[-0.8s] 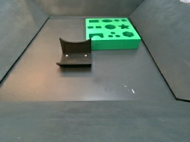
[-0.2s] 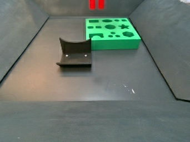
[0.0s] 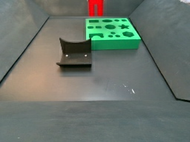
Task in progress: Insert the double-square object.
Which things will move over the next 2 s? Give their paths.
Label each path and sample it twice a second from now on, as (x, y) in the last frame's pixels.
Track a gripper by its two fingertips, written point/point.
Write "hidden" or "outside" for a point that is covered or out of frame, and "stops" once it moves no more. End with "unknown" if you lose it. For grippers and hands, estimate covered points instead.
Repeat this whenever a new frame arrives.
red double-square peg: (96, 4) (96, 13) (95, 15) (95, 20) (94, 25)
robot gripper: (88, 1)/(104, 0) (88, 11)/(104, 11) (87, 14)/(104, 13) (87, 19)/(103, 18) (86, 24)/(102, 23)

